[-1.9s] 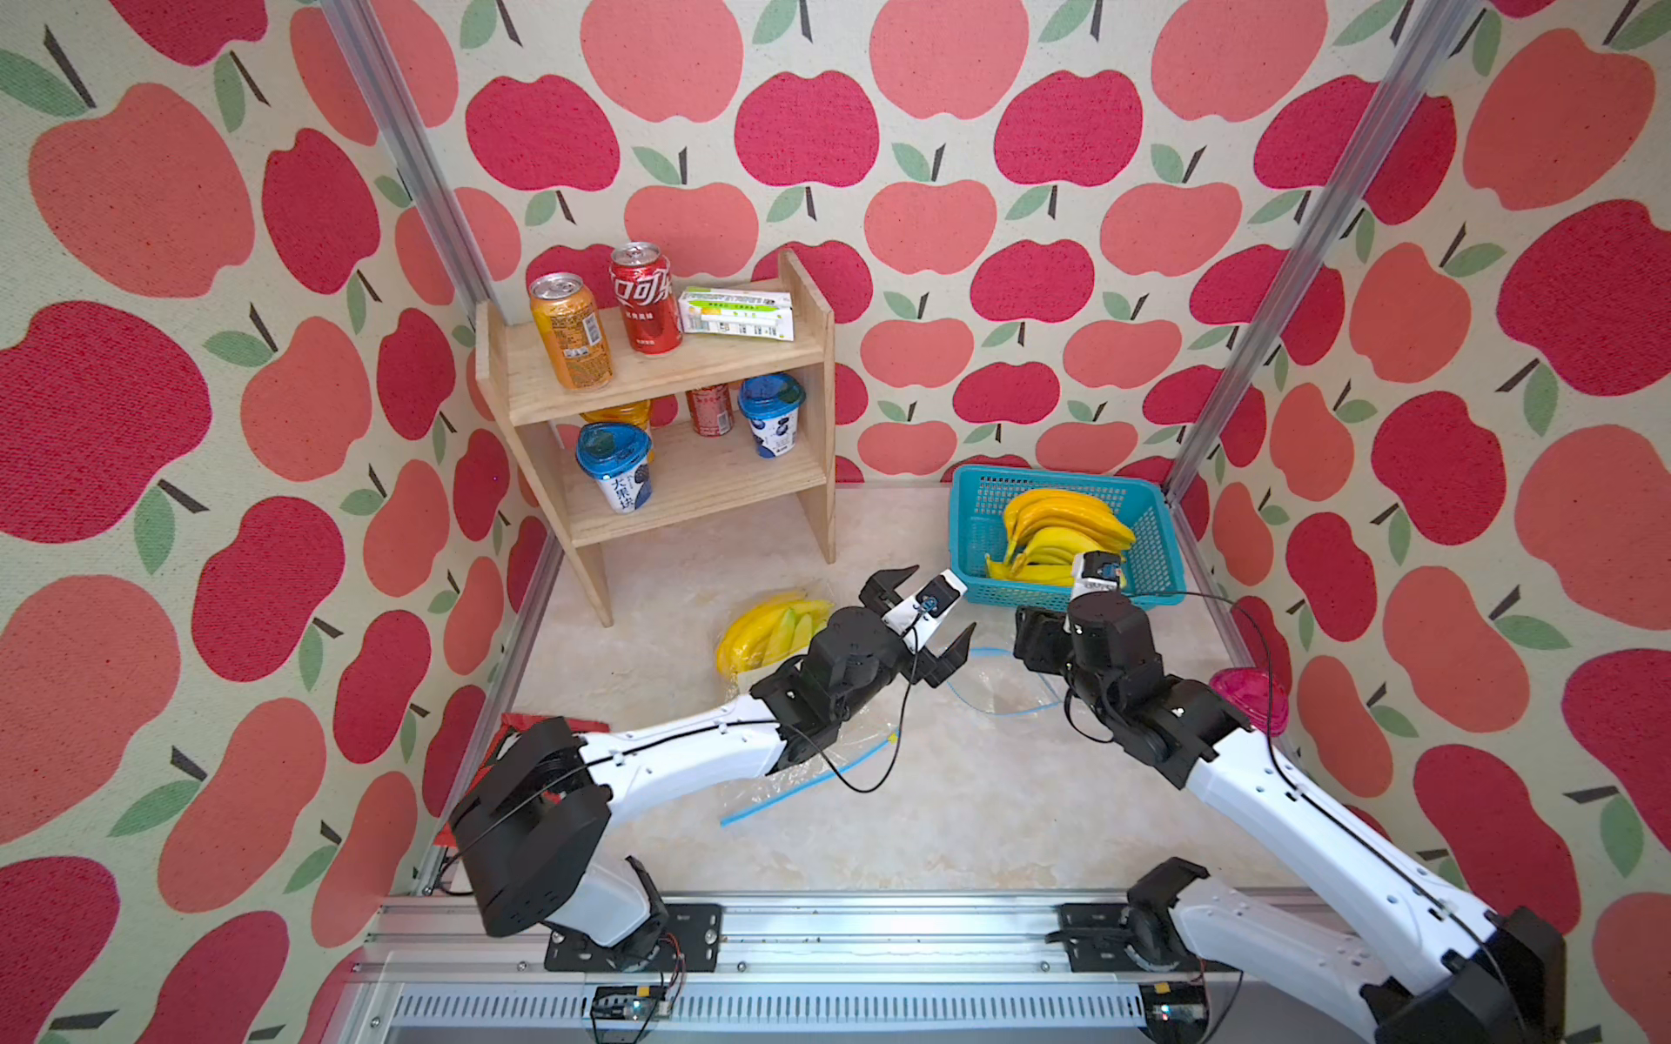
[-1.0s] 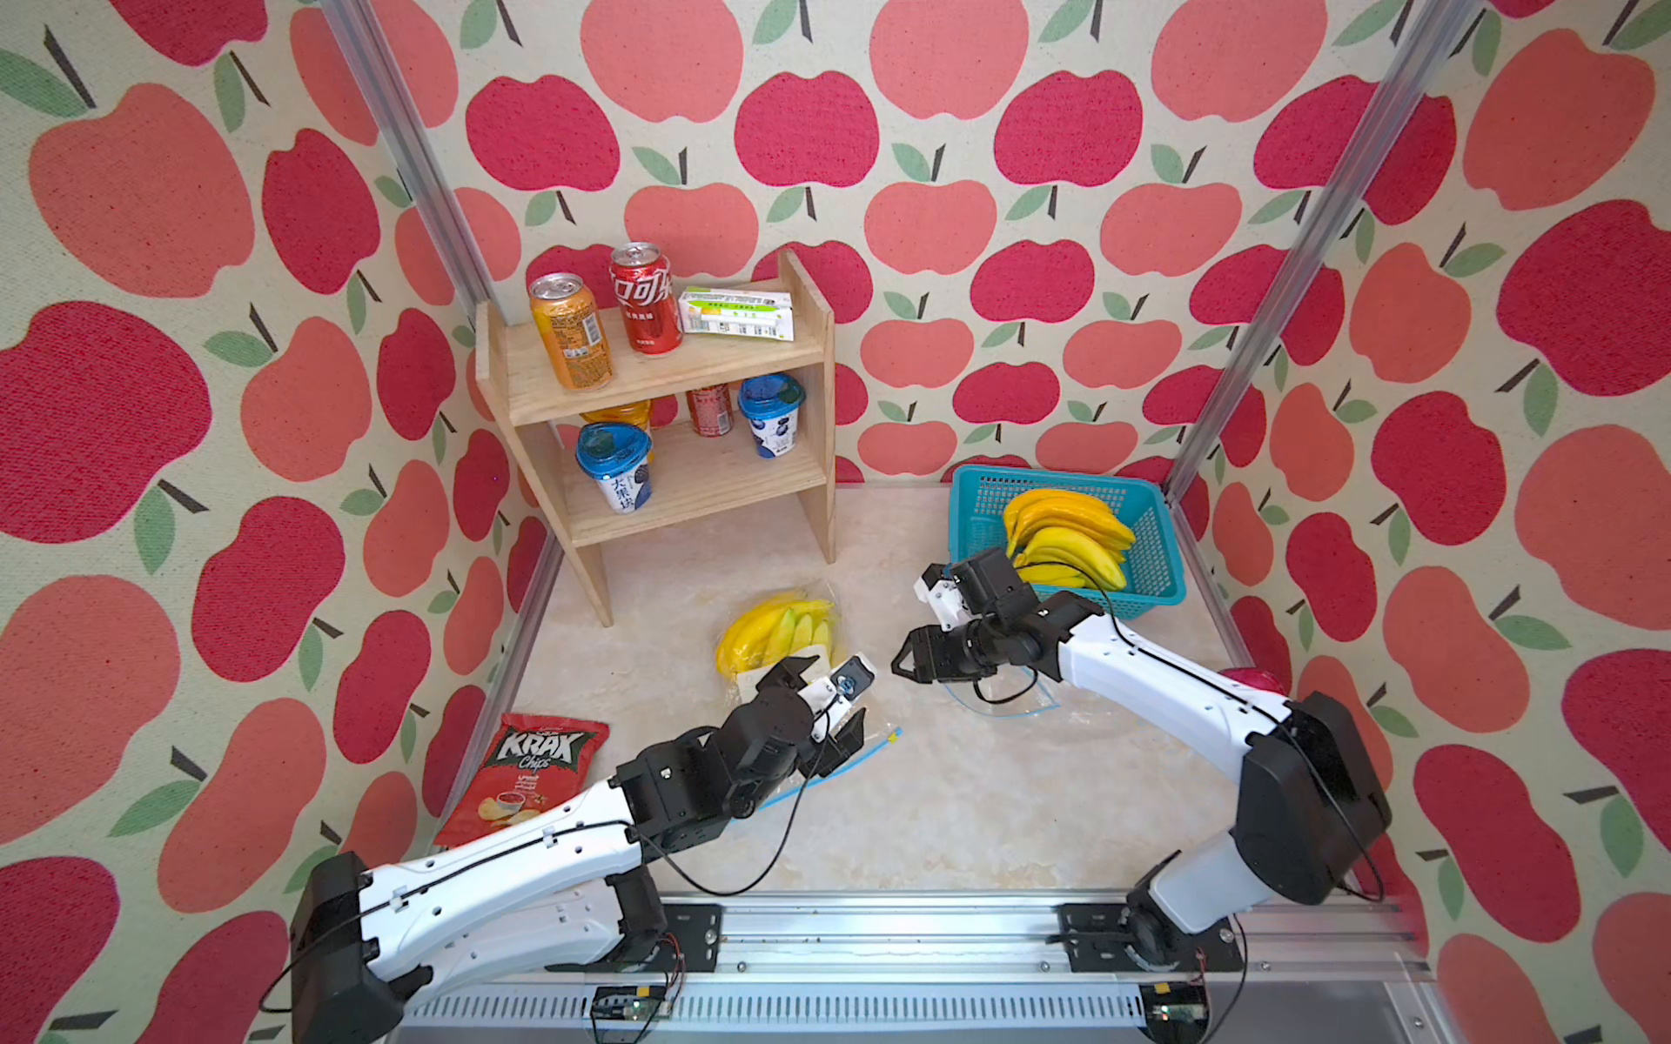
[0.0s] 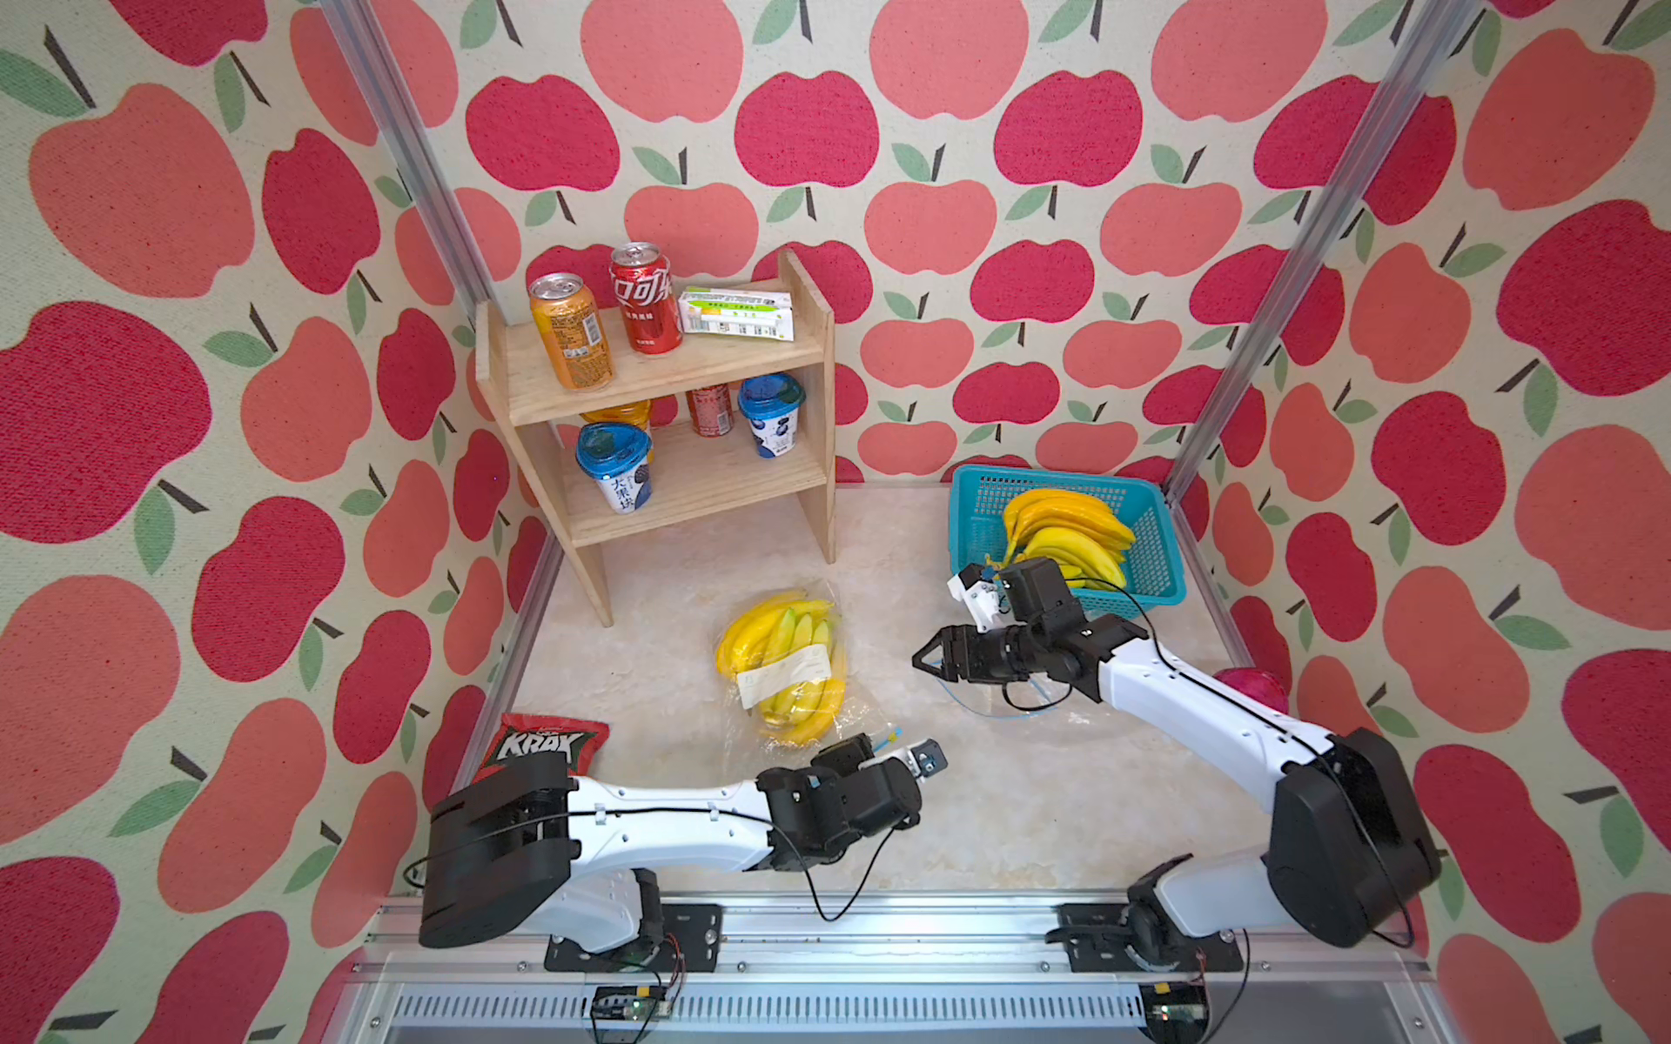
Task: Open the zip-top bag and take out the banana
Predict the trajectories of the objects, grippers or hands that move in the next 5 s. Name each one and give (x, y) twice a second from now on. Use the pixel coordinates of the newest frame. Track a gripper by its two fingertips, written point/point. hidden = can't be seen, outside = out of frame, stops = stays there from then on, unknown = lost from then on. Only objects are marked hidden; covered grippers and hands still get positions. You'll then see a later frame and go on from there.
robot's left gripper: (866, 740)/(884, 778) (869, 731)/(879, 746) (835, 711)/(837, 713) (819, 704)/(821, 707) (813, 694)/(815, 696) (819, 688)/(820, 690) (812, 682)/(814, 685) (808, 674)/(810, 676) (813, 673)/(815, 675) (808, 671)/(810, 672) (802, 663)/(814, 675)
robot's right gripper: (914, 661)/(942, 663) (912, 662)/(939, 665) (890, 677)/(910, 667) (866, 668)/(881, 637) (846, 679)/(849, 643) (830, 681)/(830, 647) (820, 689)/(818, 658) (825, 700)/(821, 666) (816, 684)/(813, 658) (815, 682)/(813, 669) (815, 674)/(815, 673)

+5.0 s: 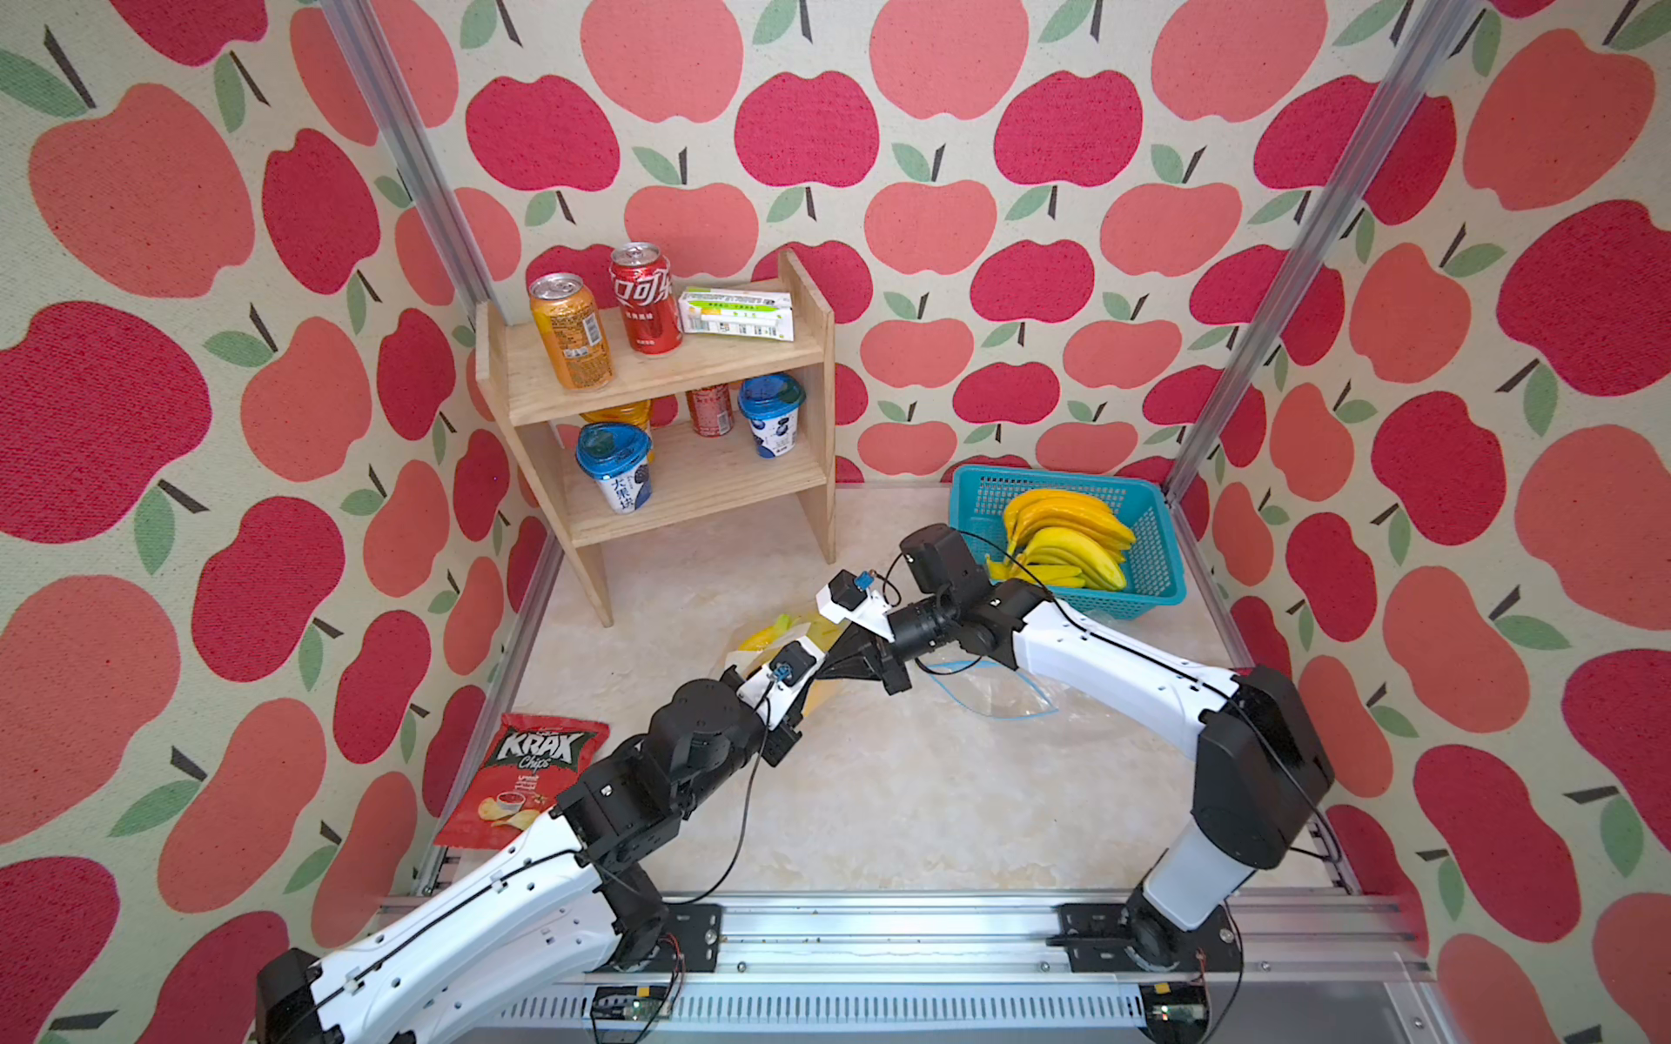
single yellow banana: (807, 663) (807, 663) (807, 663) (807, 663) (807, 663) (812, 671) (820, 679) (822, 684) stops

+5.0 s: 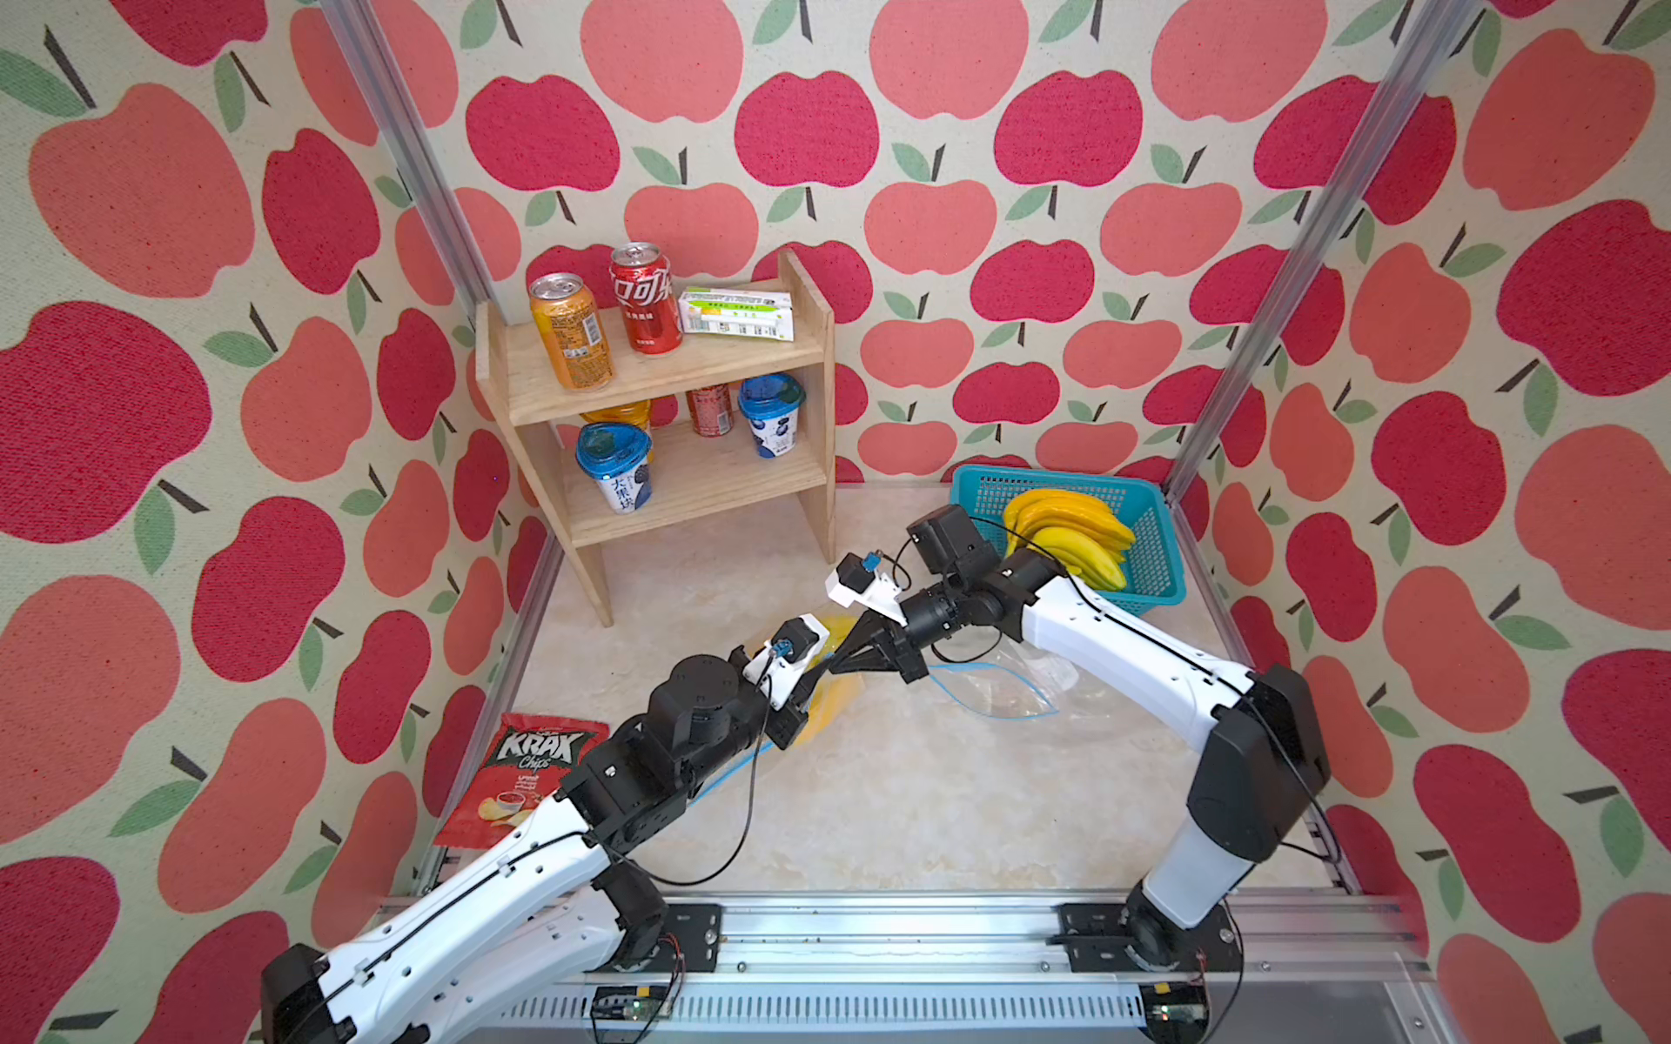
clear zip-top bag of bananas: (796, 684) (799, 681) (802, 676) (802, 676) (802, 676) (807, 669) (812, 663) (825, 652) (838, 641) (854, 636) (856, 646)
single yellow banana: (825, 692) (828, 689) (828, 684) (828, 684) (828, 684) (830, 676) (833, 668) (846, 661) (859, 653) (876, 650) (882, 661)
robot's left gripper: (815, 646)/(830, 662) (815, 646)/(828, 660) (818, 649)/(830, 661) (821, 651)/(830, 661) (821, 651)/(830, 660) (820, 651)/(826, 657) (816, 652)/(822, 657) (791, 675)/(797, 681) (791, 697)/(797, 701) (785, 699)/(810, 722) (848, 684)/(872, 705)
robot's right gripper: (830, 668)/(830, 667) (828, 661)/(828, 661) (829, 656)/(828, 655) (829, 656)/(828, 655) (829, 657)/(829, 656) (830, 657)/(830, 657) (855, 623)/(855, 623) (920, 565)/(920, 565) (927, 561)/(927, 560) (931, 564)/(931, 563) (914, 589)/(914, 589)

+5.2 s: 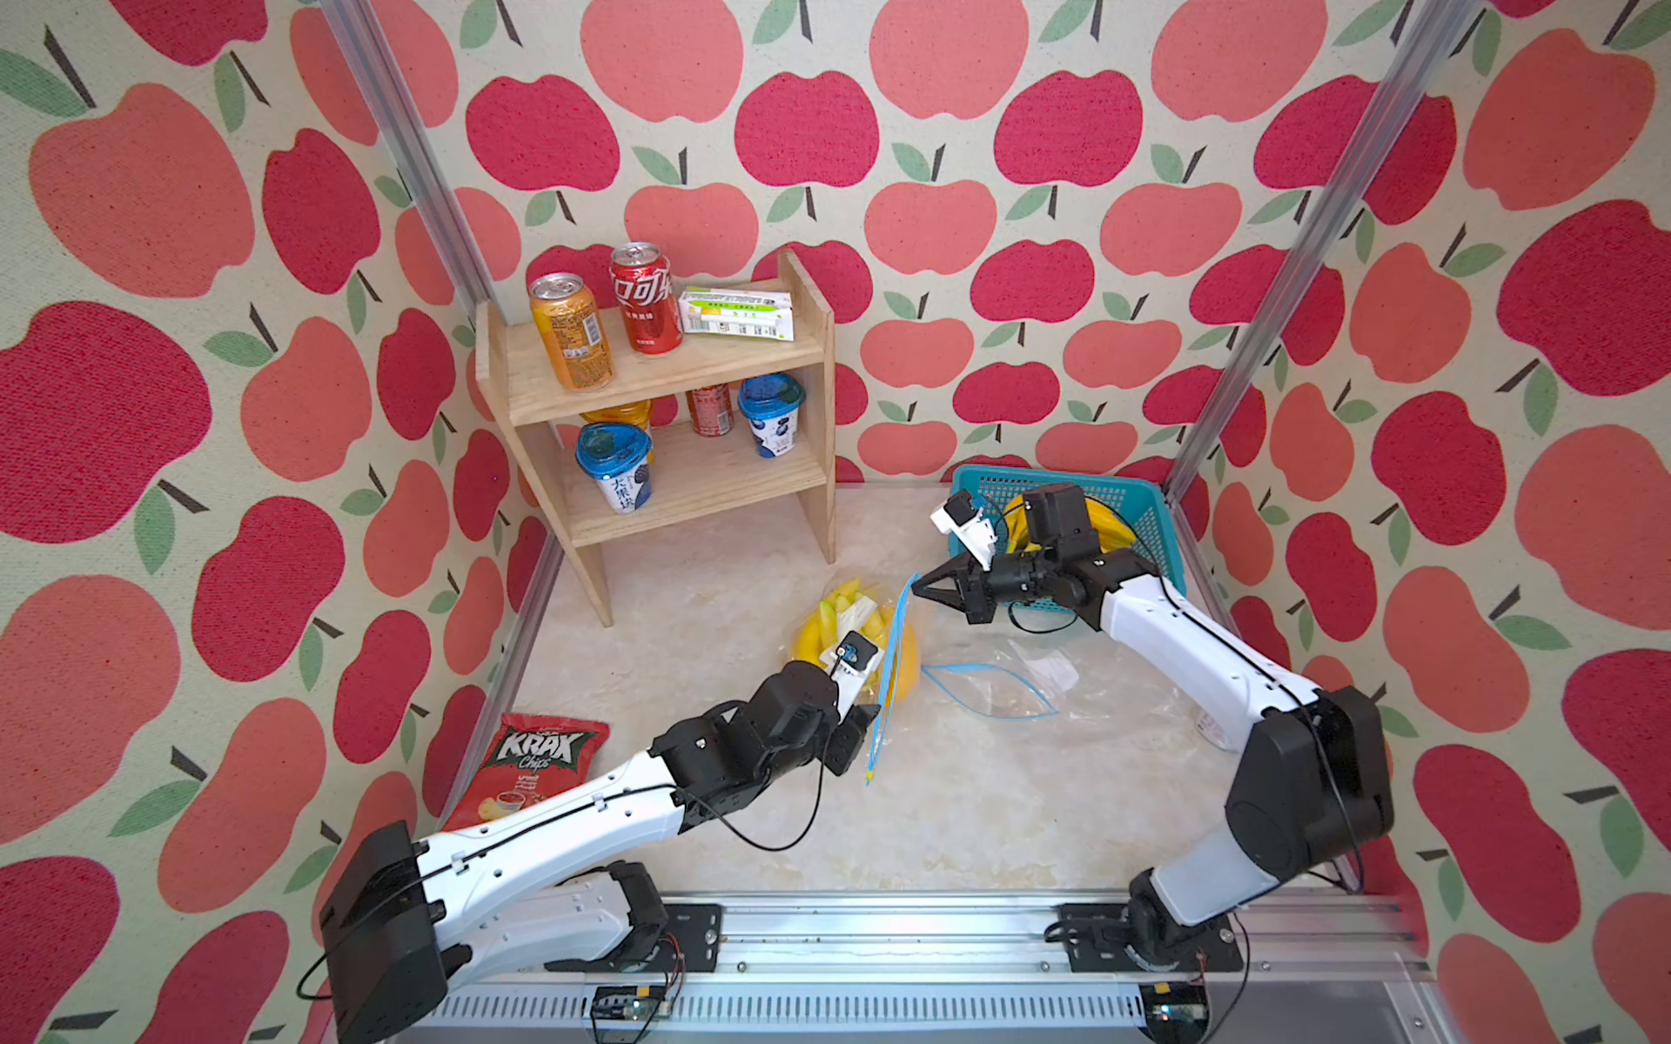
robot's left gripper: (856, 691)/(878, 710) (863, 688)/(884, 704) (868, 702)/(887, 716) (869, 702)/(884, 714) (873, 710)/(875, 711) (887, 700)/(889, 701) (880, 698)/(882, 699) (879, 698)/(881, 698) (880, 697)/(882, 698) (888, 701)/(890, 701) (895, 708)/(897, 708)
robot's right gripper: (914, 588)/(914, 588) (915, 588)/(915, 587) (916, 587)/(916, 586) (917, 588)/(918, 588) (919, 588)/(919, 587) (943, 611)/(970, 598) (969, 695)/(993, 679) (920, 724)/(938, 709) (903, 715)/(921, 702) (892, 708)/(923, 705) (896, 722)/(929, 728)

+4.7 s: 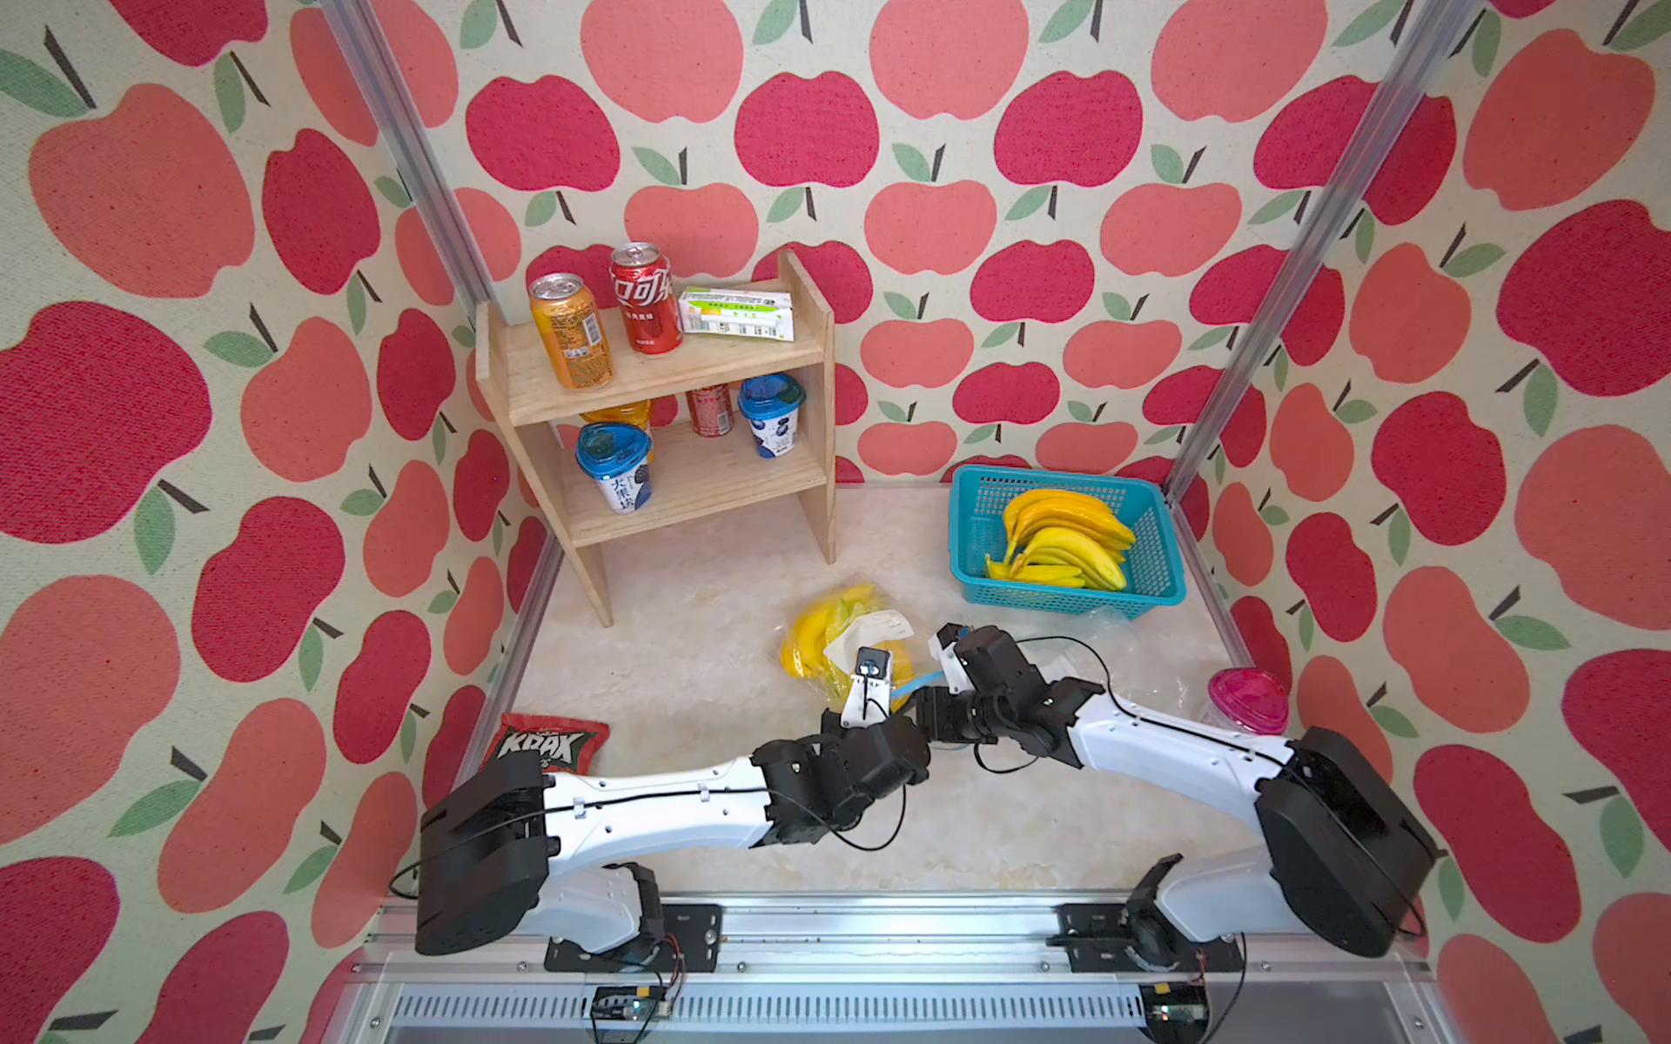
single yellow banana: (877, 681) (877, 681) (874, 681) (869, 682) (865, 687) (884, 698) (906, 710) (976, 756) (1002, 771) (1032, 661) (1031, 546)
robot's right gripper: (896, 718)/(928, 719) (890, 715)/(924, 725) (881, 700)/(914, 712) (891, 708)/(907, 714) (899, 715)/(914, 719) (924, 692)/(938, 696) (941, 755)/(955, 757) (1002, 807)/(1017, 808) (1032, 816)/(1046, 817) (1070, 728)/(1085, 731) (1052, 573)/(1065, 575)

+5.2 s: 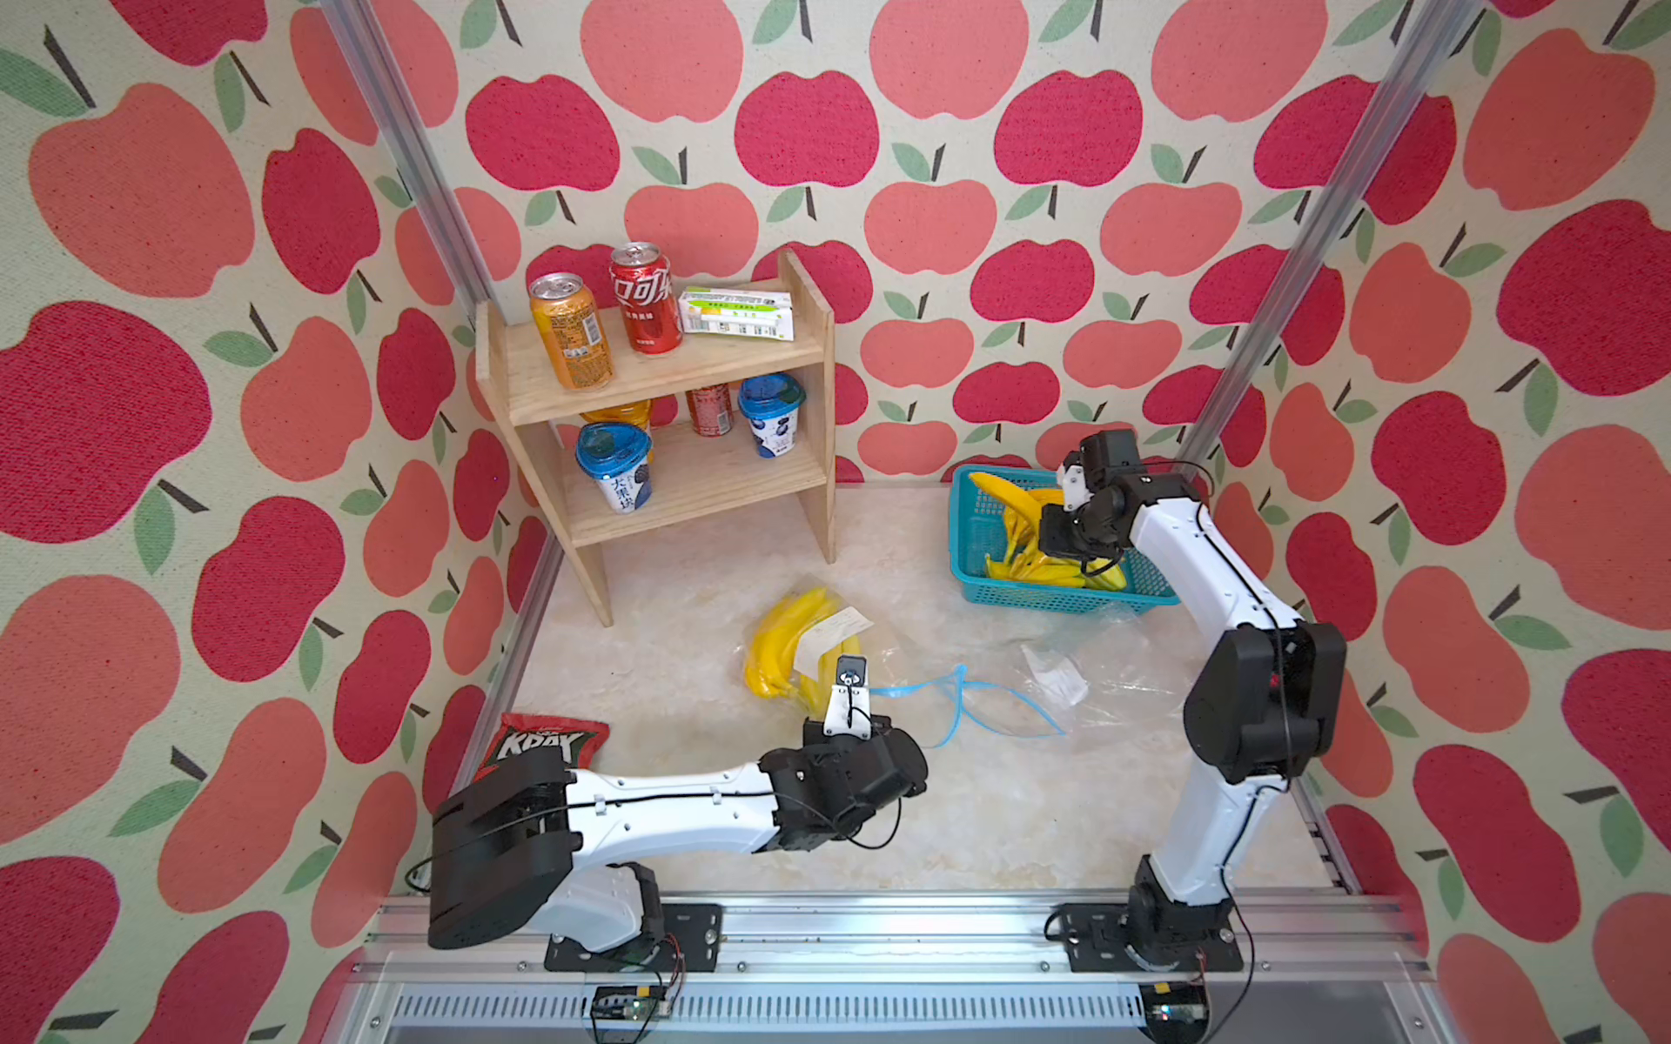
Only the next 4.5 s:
single yellow banana: (1026, 506) (1016, 512) (1005, 528) (994, 543) stops
robot's right gripper: (1041, 544)/(1054, 546) (1028, 546)/(1039, 549) (1016, 554)/(1036, 557) (1013, 536)/(1053, 540) (990, 673)/(1016, 666) (916, 718)/(935, 702) (868, 724)/(888, 703) (833, 725)/(854, 698) (817, 729)/(838, 698) (805, 711)/(820, 688)

